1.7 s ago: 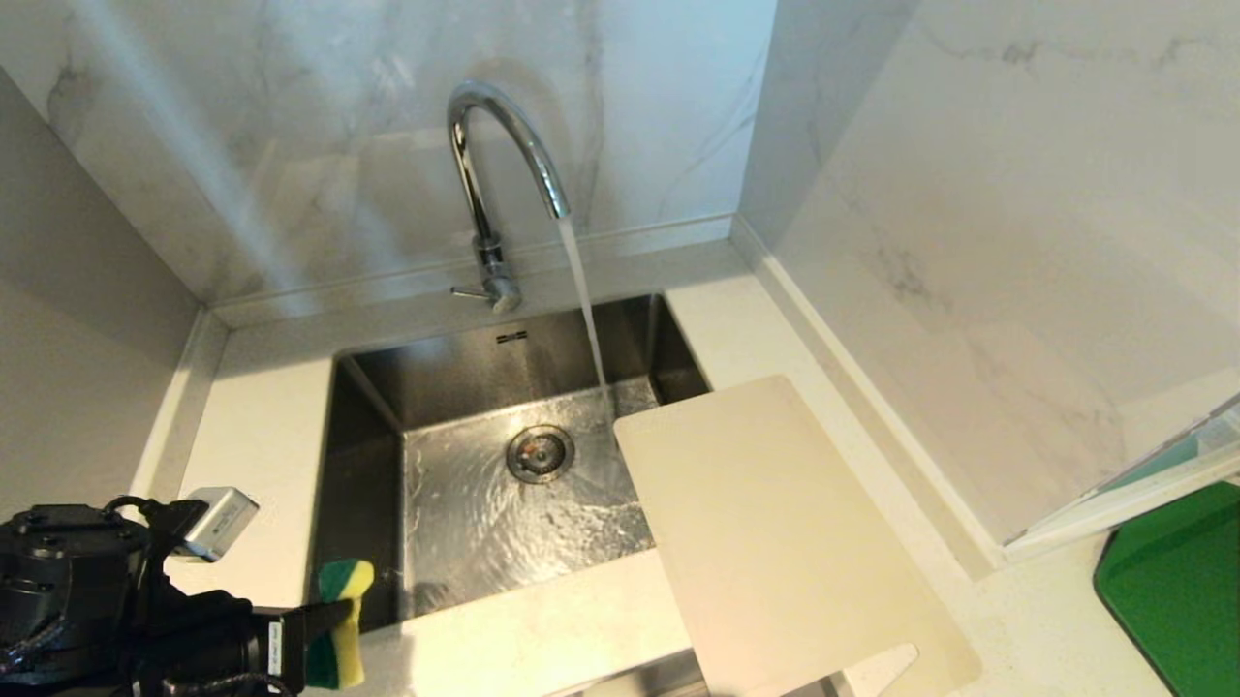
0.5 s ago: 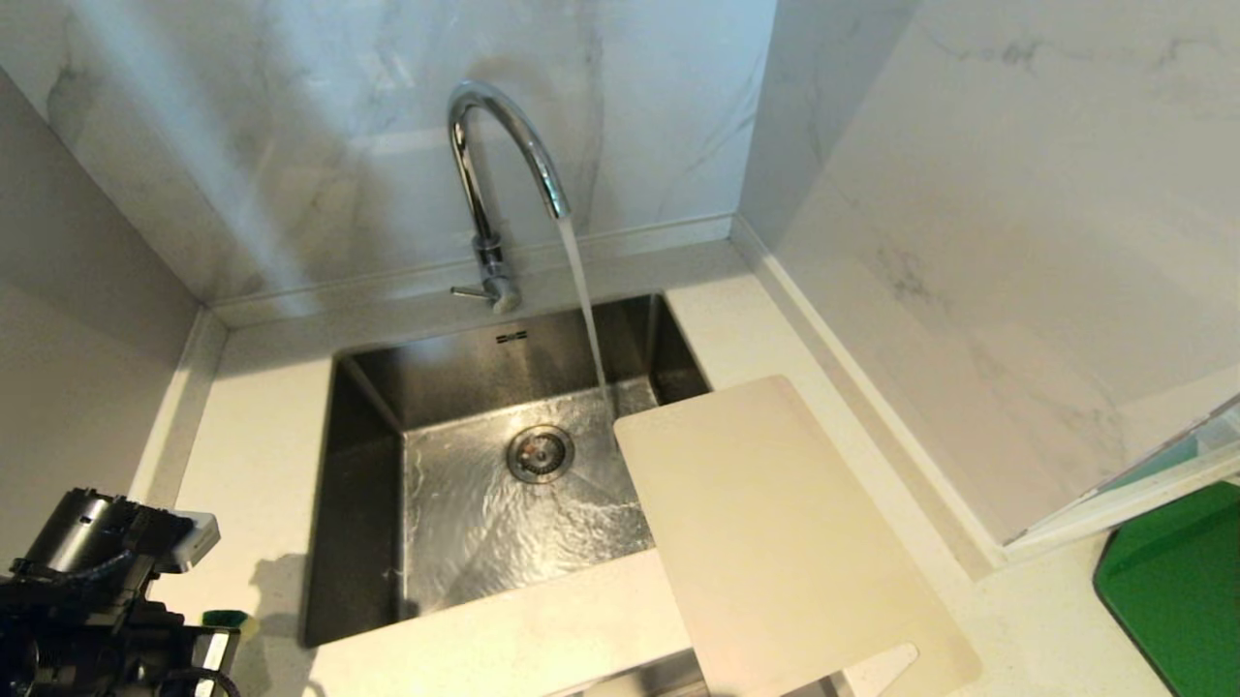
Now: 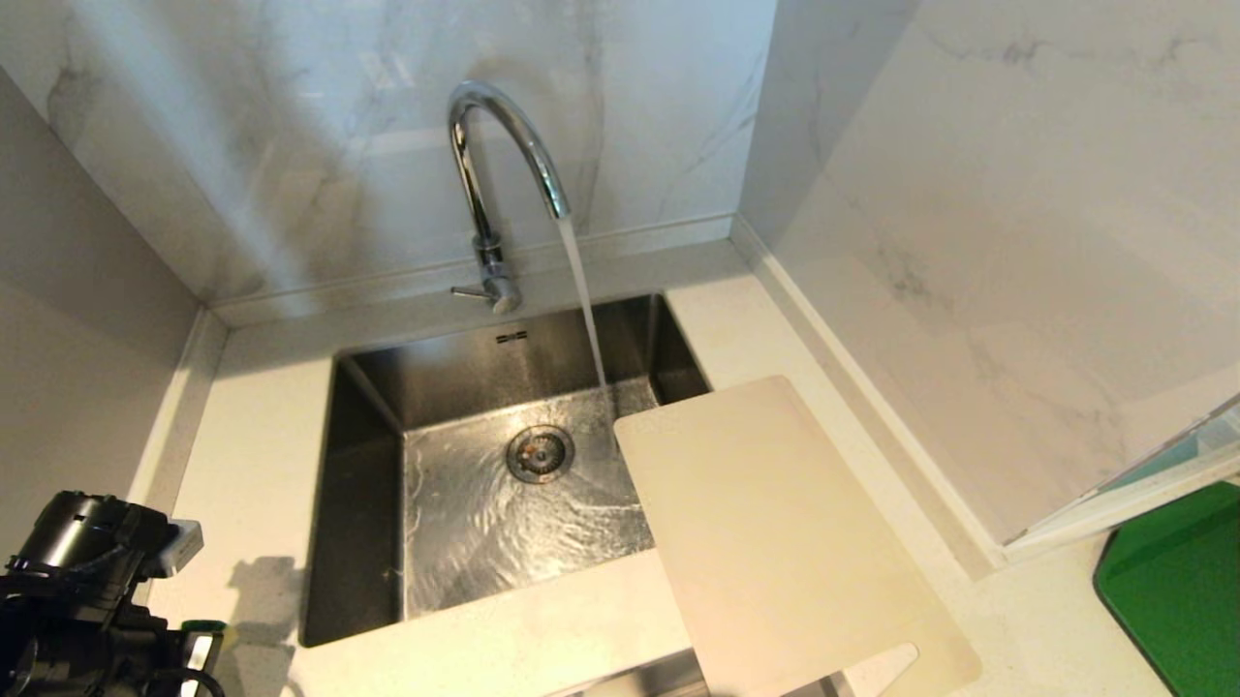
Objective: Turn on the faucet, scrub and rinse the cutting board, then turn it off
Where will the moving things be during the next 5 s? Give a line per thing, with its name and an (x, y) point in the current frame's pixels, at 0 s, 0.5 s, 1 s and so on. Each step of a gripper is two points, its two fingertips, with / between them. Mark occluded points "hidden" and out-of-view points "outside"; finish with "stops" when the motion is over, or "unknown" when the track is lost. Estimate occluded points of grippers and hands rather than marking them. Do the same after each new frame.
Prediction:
green and yellow sponge: (201, 666) (234, 664) stops
robot's left gripper: (192, 666)/(194, 666) (153, 667)/(227, 668) (141, 646)/(246, 648) (177, 596)/(234, 598) (252, 549)/(254, 549) (331, 512)/(333, 512) (370, 483)/(372, 483) (444, 396)/(446, 396) (499, 323)/(500, 323) (494, 307)/(495, 307) (493, 295)/(494, 295)

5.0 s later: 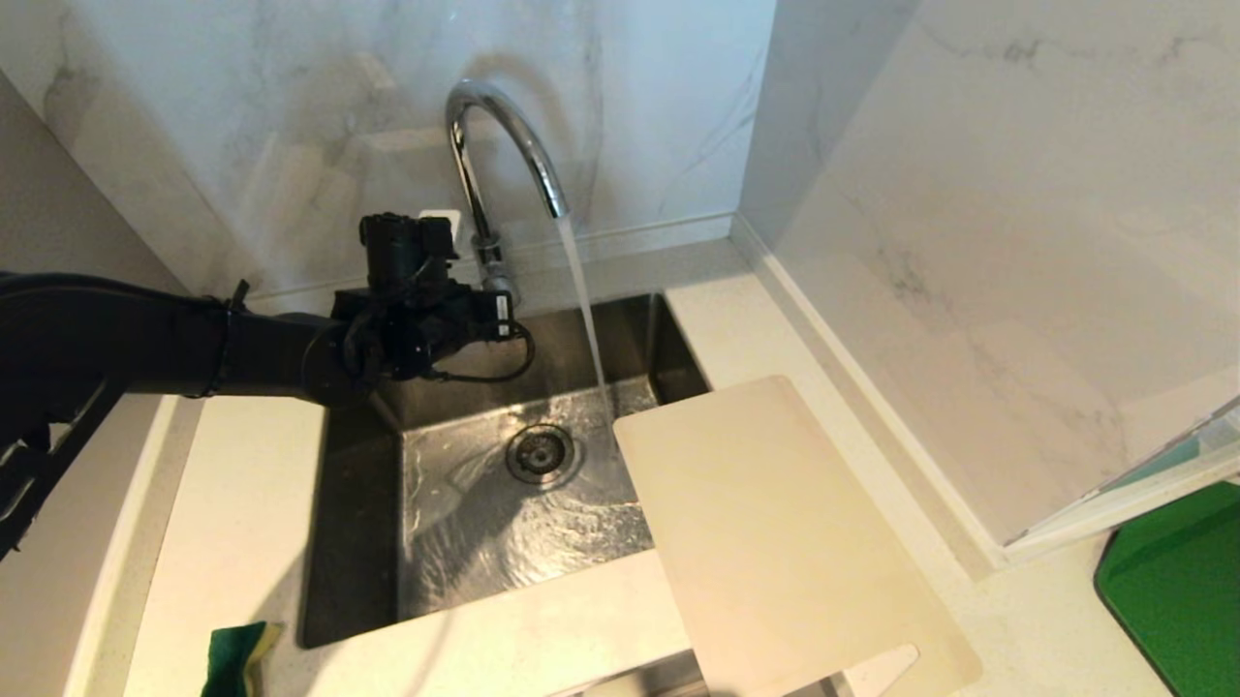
robot's left gripper: (493, 295)/(494, 295) (489, 295)/(490, 295) (481, 295)/(482, 295) (476, 282)/(477, 282) (471, 280)/(472, 280) (465, 274)/(466, 274) (461, 271)/(462, 271) (461, 268)/(463, 268) (462, 258)/(464, 258) (446, 303)/(447, 303) (272, 395)/(274, 395)

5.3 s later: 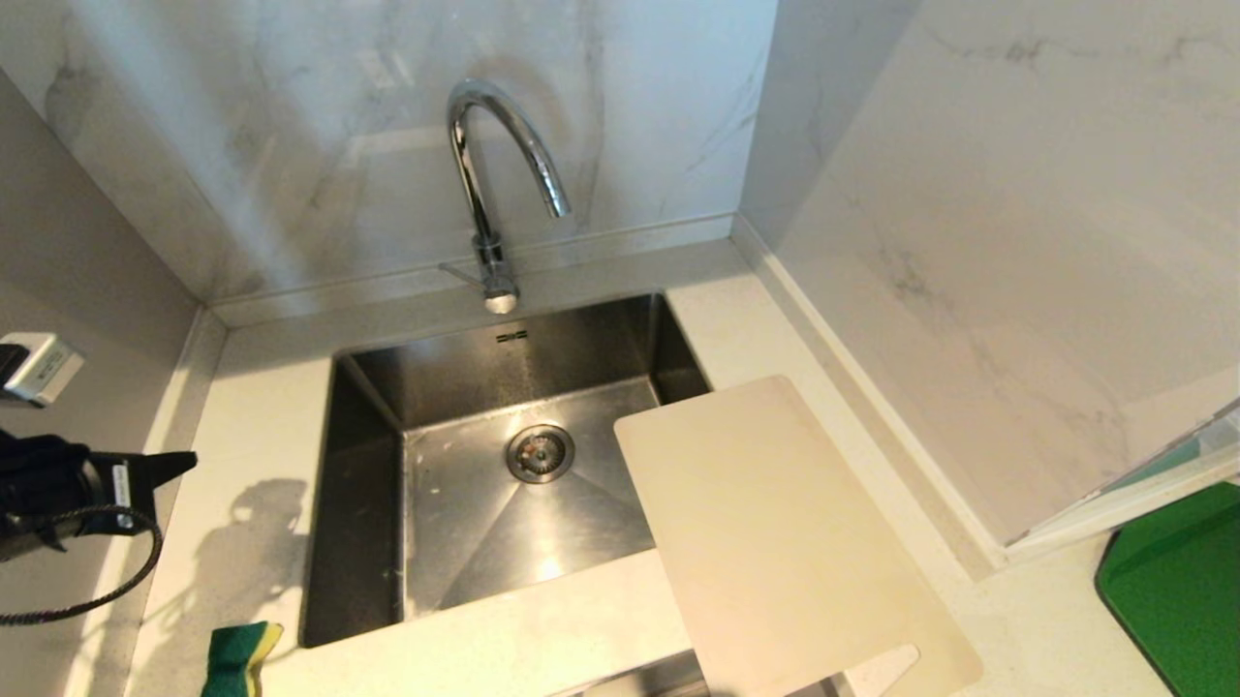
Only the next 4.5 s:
robot's left gripper: (188, 461)/(190, 461) (75, 566)/(78, 567) outside outside outside stops

